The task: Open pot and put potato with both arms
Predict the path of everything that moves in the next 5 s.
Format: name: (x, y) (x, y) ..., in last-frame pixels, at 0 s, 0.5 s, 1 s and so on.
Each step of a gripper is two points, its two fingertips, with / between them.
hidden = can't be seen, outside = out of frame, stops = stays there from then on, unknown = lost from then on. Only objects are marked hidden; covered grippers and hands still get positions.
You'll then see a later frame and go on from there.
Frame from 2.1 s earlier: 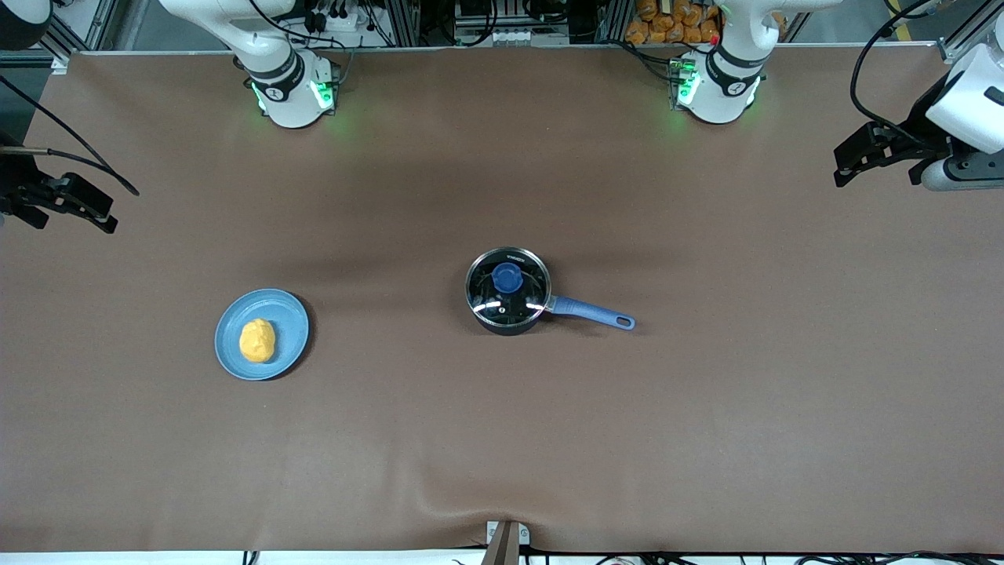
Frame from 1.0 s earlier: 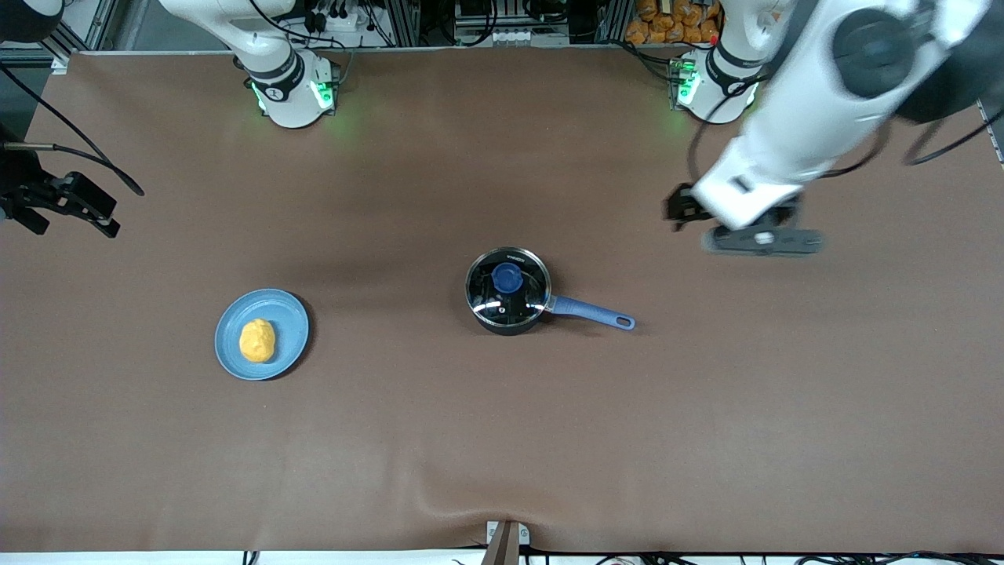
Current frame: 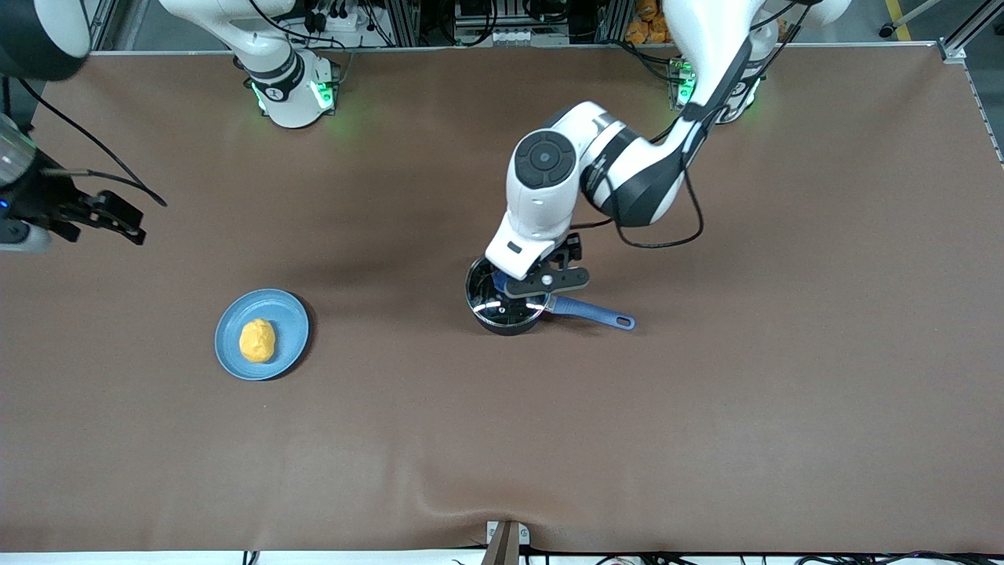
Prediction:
glass lid with blue knob: (508, 289) (508, 289) (508, 289) (508, 289) (508, 290) (522, 290) (570, 290) (661, 292) (716, 301) (762, 311) (741, 309)
yellow potato: (257, 341) (257, 341) (257, 341) (257, 341) (257, 341) (257, 341) (257, 341) (255, 341) (310, 325) (376, 307) (449, 284)
robot's left gripper: (509, 271)/(556, 264) (487, 283)/(531, 273) (488, 287)/(531, 277) (492, 287)/(525, 280) (491, 286)/(519, 280) (500, 285)/(530, 277) (554, 286)/(587, 278) (648, 290)/(684, 284) (747, 297)/(783, 295) (756, 311)/(786, 312) (735, 308)/(762, 308)
robot's right gripper: (82, 239)/(142, 241) (132, 269)/(185, 270) (174, 299)/(223, 299) (212, 321)/(255, 322) (231, 332)/(272, 334) (236, 340)/(276, 341) (241, 341)/(273, 342) (243, 341)/(269, 342) (264, 333)/(292, 333) (365, 303)/(393, 307) (439, 276)/(467, 277)

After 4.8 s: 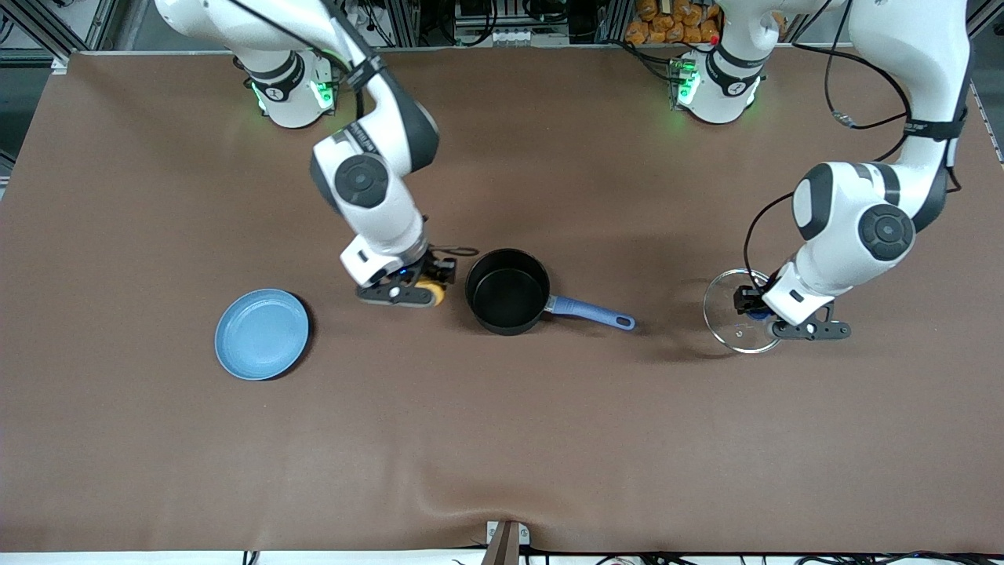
yellow potato: (428, 287) (478, 280) (508, 284) (511, 290) stops
robot's left gripper: (741, 311)/(769, 311) (730, 304)/(757, 305) (722, 306)/(758, 308) (748, 307)/(797, 310) (790, 288)/(850, 292) (821, 268)/(886, 267) (829, 247)/(895, 245) (826, 235)/(889, 232) (829, 220)/(893, 217) (822, 211)/(886, 208) (816, 195)/(881, 194)
robot's right gripper: (413, 284)/(442, 286) (463, 275)/(492, 277) (494, 280)/(521, 282) (496, 287)/(522, 290) (499, 292)/(524, 295) (500, 291)/(526, 295) (495, 289)/(535, 295) (491, 280)/(533, 287) (384, 290)/(434, 298) (238, 292)/(291, 307) (141, 284)/(198, 294)

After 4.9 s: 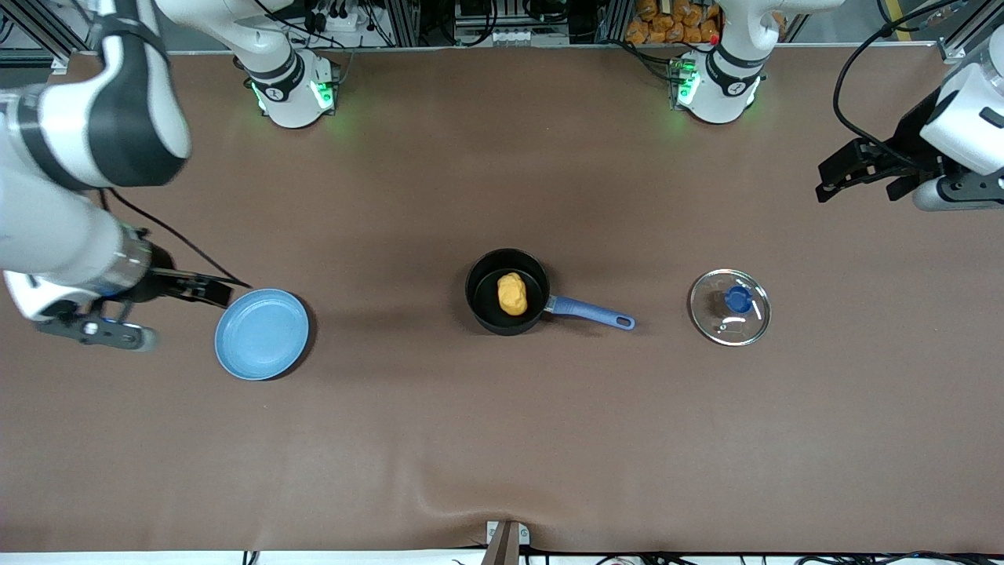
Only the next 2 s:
robot's left gripper: (821, 198)/(886, 196) (819, 190)/(883, 187) (822, 172)/(888, 168) (838, 171)/(907, 165) (842, 164)/(911, 158)
robot's right gripper: (169, 290)/(225, 302) (93, 252)/(152, 260) (29, 222)/(92, 230) stops

